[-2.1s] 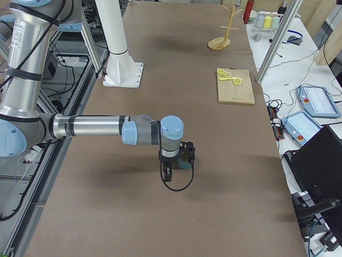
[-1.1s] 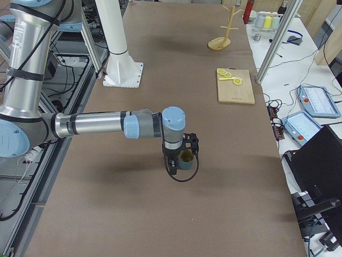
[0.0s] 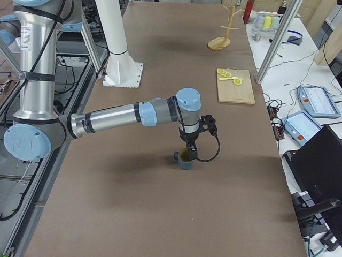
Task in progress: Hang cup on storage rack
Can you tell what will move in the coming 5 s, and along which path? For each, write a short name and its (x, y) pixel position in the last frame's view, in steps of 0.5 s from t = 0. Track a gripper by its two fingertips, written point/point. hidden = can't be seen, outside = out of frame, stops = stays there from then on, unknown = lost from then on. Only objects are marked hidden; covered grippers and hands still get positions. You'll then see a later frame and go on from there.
blue mug with yellow interior: (185, 160) (185, 160) (185, 160) (185, 160) (185, 160) (185, 159) (185, 157) (186, 155) (190, 139) (195, 120) (196, 103)
robot's right gripper: (187, 142)/(192, 159) (185, 143)/(190, 158) (189, 151)/(194, 166) (189, 151)/(193, 166) (187, 152)/(191, 167) (186, 156)/(189, 168) (188, 161)/(188, 162) (189, 159)/(189, 159) (194, 145)/(194, 145) (193, 121)/(192, 121) (193, 103)/(193, 104)

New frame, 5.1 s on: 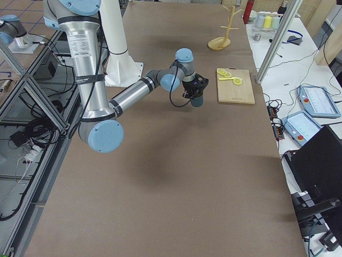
blue mug with yellow interior: (197, 97) (194, 85) (193, 75) (194, 71) (193, 71) (192, 71) (191, 71) hidden hidden (191, 71) (191, 71)
robot's left gripper: outside outside outside outside outside outside outside (203, 8)/(198, 10) (201, 17)/(195, 19) (200, 32)/(193, 35) (201, 48)/(194, 52)
robot's right gripper: (193, 99)/(193, 99) (188, 82)/(188, 83) (189, 73)/(189, 73) (187, 69)/(186, 69) (187, 68)/(185, 68) (195, 69)/(188, 72) (203, 80)/(195, 88) (208, 99)/(205, 110) (207, 123)/(208, 137) (200, 150)/(202, 169) (187, 165)/(187, 185)

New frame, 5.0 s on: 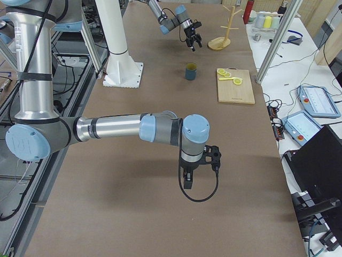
robot's left gripper: (201, 48)/(194, 52) (197, 57)/(190, 61) (194, 62)/(187, 65) (193, 65)/(187, 68) (193, 67)/(188, 69) (193, 67)/(189, 69) (193, 68)/(190, 69) stops

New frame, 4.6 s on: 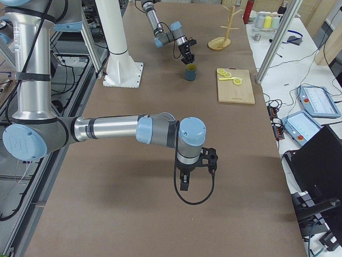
blue mug with yellow interior: (191, 72) (189, 70) (190, 68) (193, 65) (199, 59) (205, 53) (210, 46) (215, 39) (222, 31) (227, 24) (232, 20)
robot's left gripper: (193, 69)/(191, 70) (192, 69)/(192, 70) (194, 69)/(193, 69) (196, 67)/(195, 67) (200, 63)/(199, 63) (203, 58)/(203, 58) (206, 52)/(206, 52) (208, 47)/(208, 46) (213, 38)/(214, 38) (220, 32)/(221, 32) (227, 26)/(228, 26)
robot's right gripper: (184, 167)/(183, 187) (184, 166)/(184, 187) (184, 166)/(184, 186) (184, 167)/(184, 187) (184, 168)/(183, 188) (184, 167)/(184, 187) (186, 174)/(188, 193) stops

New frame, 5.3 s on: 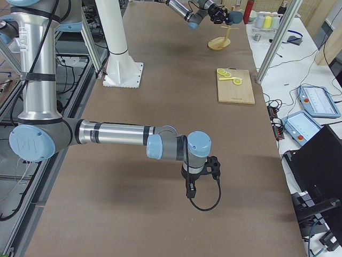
robot's left gripper: (228, 25)/(228, 25) (226, 26)/(226, 26) (225, 26)/(225, 26) (225, 26)/(225, 26) (225, 25)/(225, 25) (225, 26)/(226, 24) (220, 28)/(228, 20) (217, 25)/(225, 16) (211, 20)/(219, 10) (206, 20)/(212, 9) (203, 22)/(205, 14)

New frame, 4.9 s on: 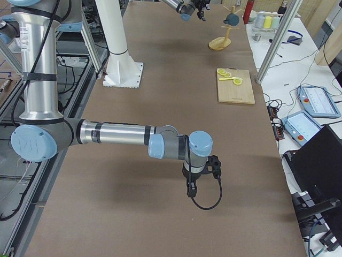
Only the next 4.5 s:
robot's left gripper: (204, 22)/(206, 13) (204, 22)/(202, 16) (208, 22)/(203, 21) (213, 15)/(207, 19) (217, 6)/(210, 13) (214, 4)/(208, 11) outside/(208, 5) outside/(205, 2) outside/(199, 4) outside/(196, 3)

